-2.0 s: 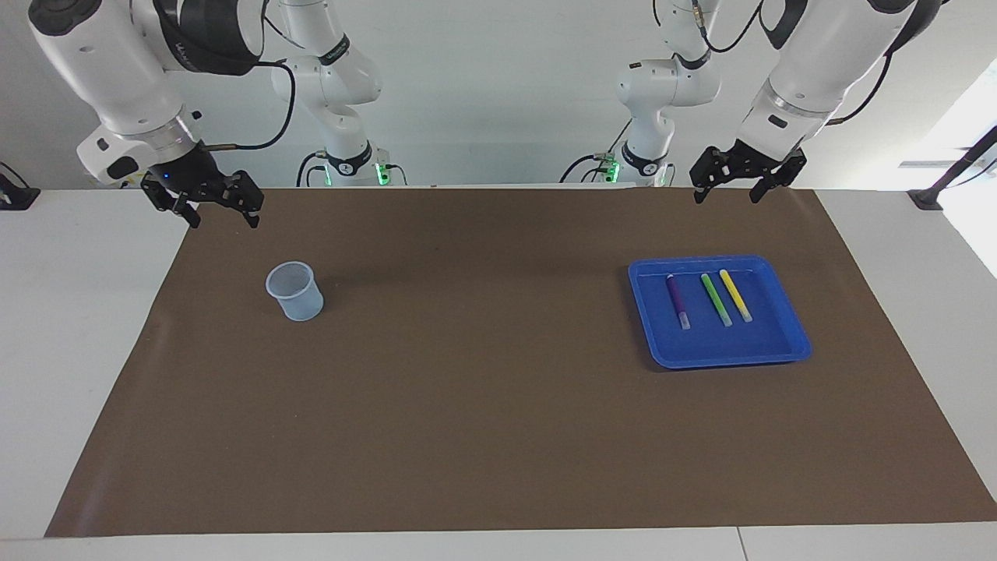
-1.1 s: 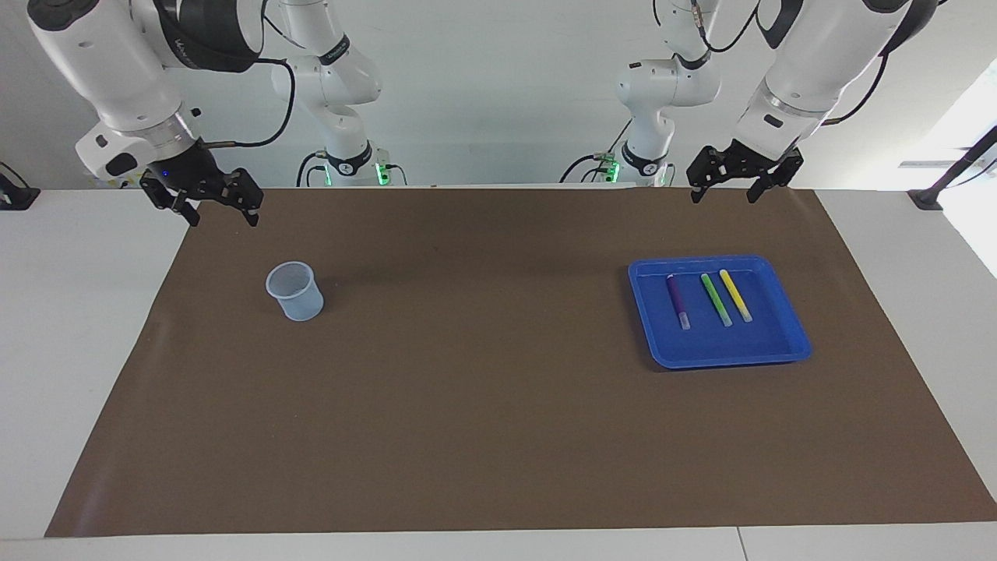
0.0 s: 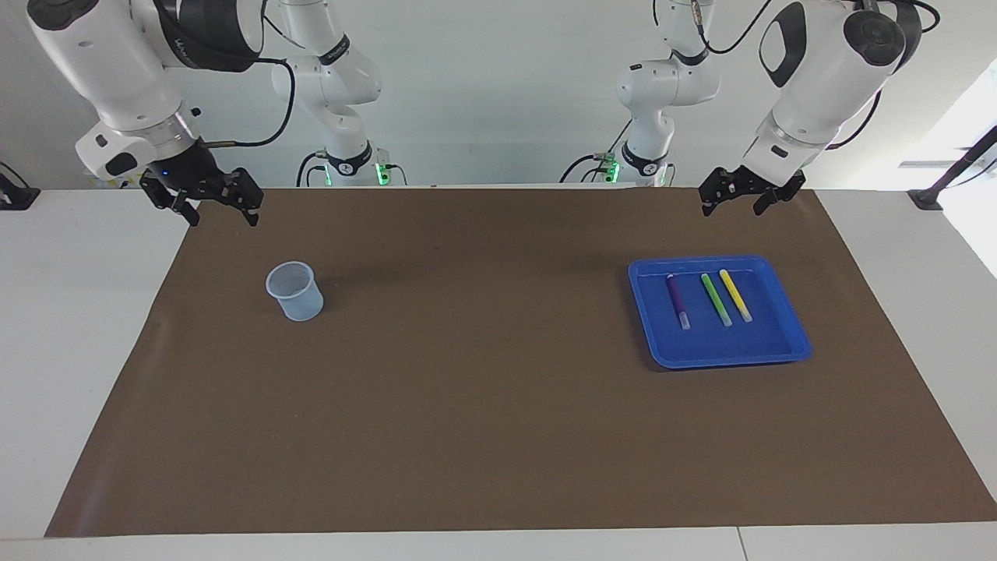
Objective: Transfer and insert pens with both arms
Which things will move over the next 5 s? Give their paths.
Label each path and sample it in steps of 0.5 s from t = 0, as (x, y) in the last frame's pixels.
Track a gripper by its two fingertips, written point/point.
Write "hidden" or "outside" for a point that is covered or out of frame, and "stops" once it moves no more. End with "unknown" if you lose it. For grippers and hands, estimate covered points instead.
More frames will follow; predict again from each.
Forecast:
yellow pen: (735, 296) (735, 296) (735, 296) (735, 296) (735, 296) (735, 296) (736, 296) (737, 296) (738, 297) (734, 286) (697, 262)
robot's left gripper: (708, 212)/(755, 210) (731, 235)/(774, 235) (735, 257)/(776, 257) (739, 281)/(777, 279) (734, 290)/(768, 288) (733, 298)/(757, 295) (729, 304)/(750, 300) (737, 304)/(743, 303) (739, 305)/(745, 304) (735, 296)/(742, 295) (700, 273)/(706, 269)

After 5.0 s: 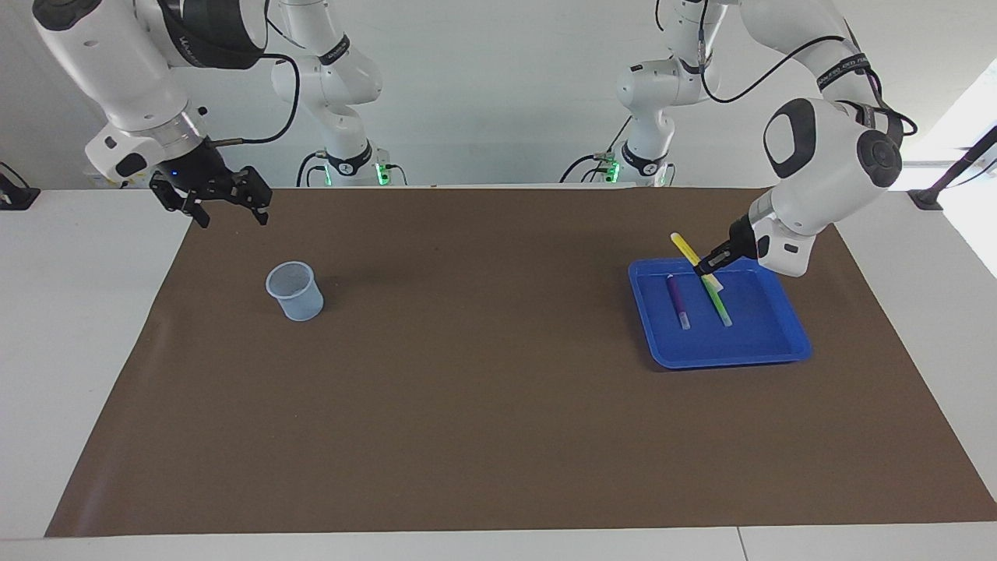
yellow pen: (696, 262) (611, 229) (542, 220) (496, 215) (487, 215) (484, 216) (484, 217) (483, 217) (481, 217) (469, 221) (443, 229)
robot's left gripper: (698, 272)/(703, 269) (618, 240)/(620, 234) (549, 230)/(550, 223) (503, 225)/(502, 217) (488, 222)/(485, 214) (490, 223)/(487, 215) (492, 225)/(489, 218) (490, 225)/(487, 217) (490, 225)/(487, 218) (490, 225)/(487, 218) (497, 236)/(481, 199)
robot's right gripper: (209, 222)/(263, 220) (292, 219)/(333, 206) (363, 205)/(397, 189) (405, 206)/(442, 190) (443, 211)/(477, 198) (445, 210)/(476, 198) (448, 211)/(474, 202) (453, 212)/(477, 203) (463, 212)/(470, 209) (462, 212)/(469, 210) (438, 220)/(446, 217)

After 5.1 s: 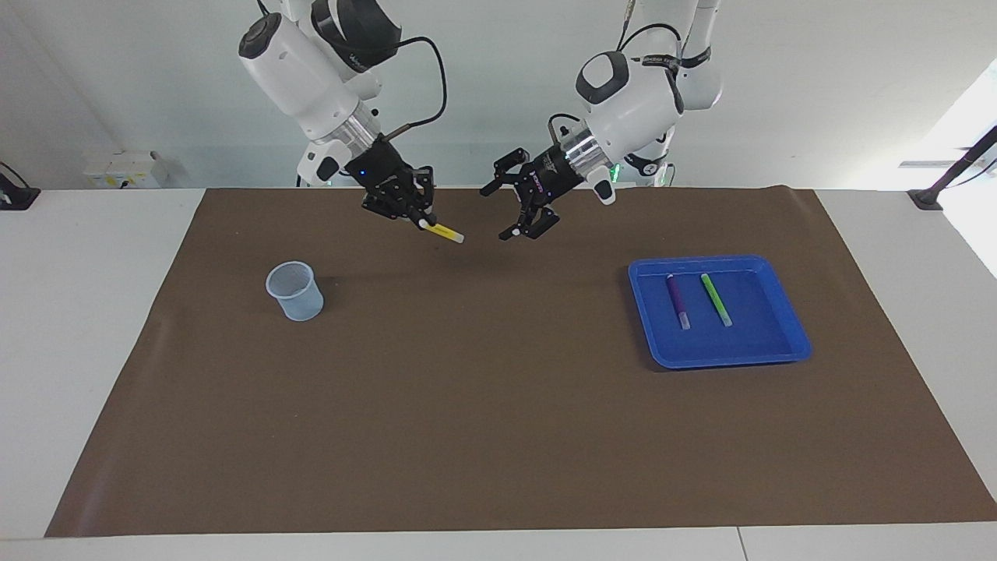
yellow pen: (439, 231) (330, 250) (280, 261) (288, 272) (291, 284) stops
robot's left gripper: (500, 237)/(482, 197) (522, 251)/(502, 210) (543, 260)/(524, 220) (557, 265)/(537, 226) (557, 265)/(538, 226) (560, 264)/(548, 228) (615, 270)/(623, 240) (679, 273)/(706, 253) (716, 290)/(757, 287) (711, 299)/(743, 299) (706, 301)/(735, 302)
robot's right gripper: (425, 224)/(433, 221) (318, 246)/(328, 242) (269, 255)/(280, 251) (282, 270)/(291, 267) (274, 277)/(300, 267) (289, 259)/(337, 240) (377, 227)/(416, 216) (437, 208)/(469, 208) (447, 213)/(475, 214) stops

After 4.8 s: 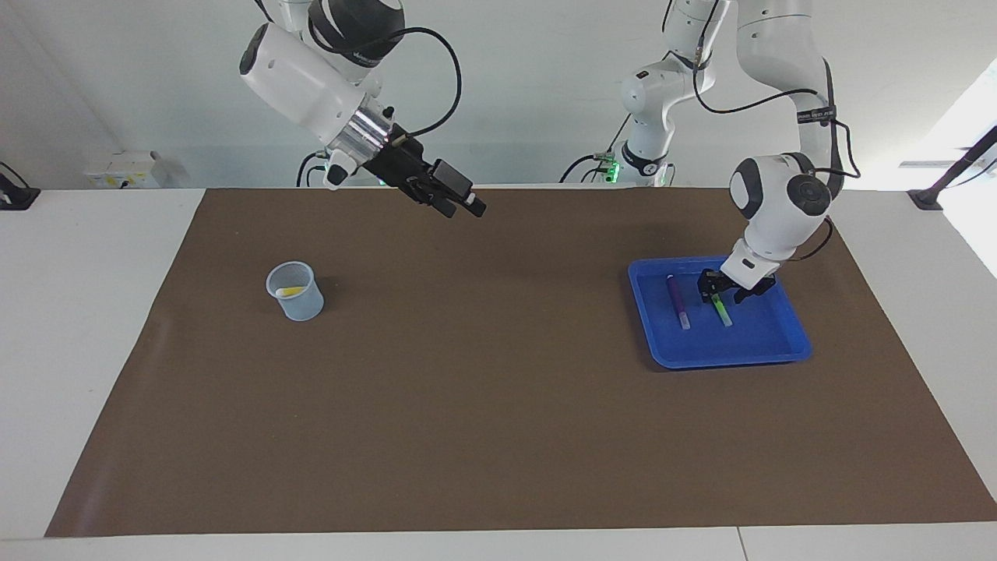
green pen: (717, 299) (717, 299) (717, 300) (722, 298) (719, 289) (662, 270) (587, 247) (532, 227) (512, 219) stops
robot's left gripper: (706, 301)/(736, 301) (705, 301)/(730, 302) (712, 303)/(719, 303) (716, 302)/(723, 302) (720, 293)/(727, 292) (656, 276)/(659, 270) (583, 253)/(583, 245) (526, 237)/(526, 229) (512, 224)/(511, 216) stops
robot's right gripper: (454, 212)/(482, 211) (454, 211)/(482, 211) (455, 210)/(483, 211) (456, 211)/(483, 211) (456, 211)/(484, 212) (456, 211)/(484, 212) (465, 208)/(495, 206) (478, 211)/(511, 204) (481, 215)/(512, 206) (490, 217)/(510, 211) (492, 217)/(509, 212)

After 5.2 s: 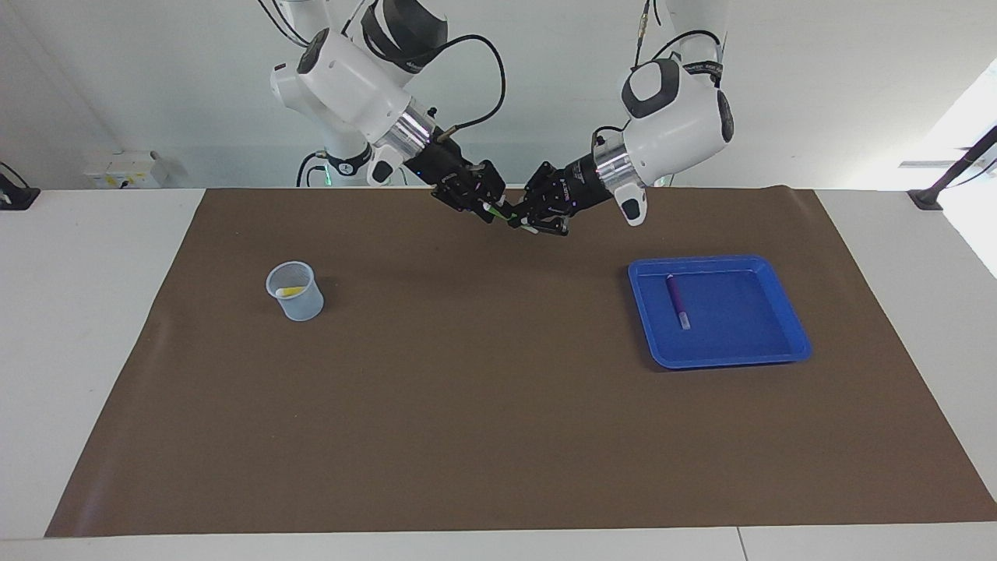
green pen: (511, 218) (508, 218) (508, 218) (479, 223) (375, 242) (299, 260) (288, 272) (294, 294) (297, 301) stops
robot's left gripper: (511, 225)/(510, 217) (508, 224)/(507, 216) (507, 224)/(506, 216) (511, 232)/(506, 201) (553, 252)/(546, 211) (579, 254)/(586, 220) (634, 268)/(646, 238) (657, 272)/(678, 249) (672, 280)/(705, 265) (687, 290)/(728, 286) (673, 299)/(713, 301)
robot's right gripper: (492, 217)/(509, 212) (494, 217)/(507, 213) (495, 216)/(502, 214) (483, 218)/(491, 216) (372, 239)/(381, 236) (279, 260)/(288, 255) (276, 271)/(285, 267) (269, 276)/(295, 262) (281, 271)/(327, 250) (377, 242)/(417, 228) (435, 219)/(471, 210)

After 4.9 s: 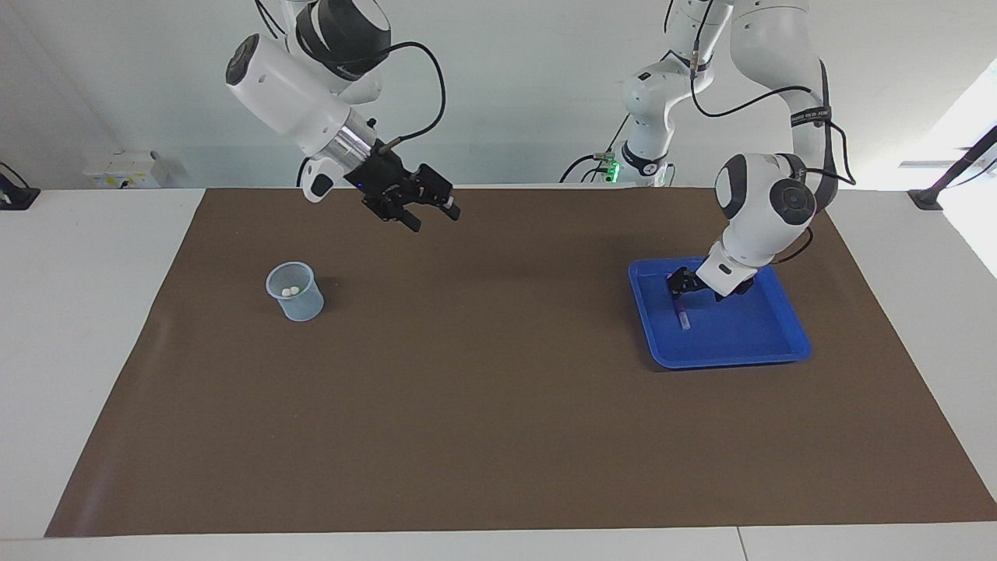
purple pen: (678, 302) (678, 302) (678, 302) (679, 302) (682, 301) (695, 288) (647, 263) (592, 246) (544, 237) (520, 233) (516, 232)
robot's left gripper: (677, 298)/(717, 299) (664, 304)/(701, 308) (666, 307)/(696, 311) (674, 310)/(689, 312) (680, 310)/(686, 311) (693, 296)/(700, 297) (661, 272)/(666, 270) (594, 254)/(596, 249) (544, 251)/(544, 244) (527, 242)/(527, 234) (524, 240)/(523, 233)
robot's right gripper: (417, 227)/(454, 216) (450, 209)/(485, 201) (449, 210)/(484, 203) (449, 210)/(484, 203) (449, 210)/(484, 203) (449, 210)/(484, 203) (449, 210)/(484, 203) (449, 213)/(484, 206) (462, 217)/(496, 209) (474, 216)/(504, 209) (478, 219)/(501, 214)

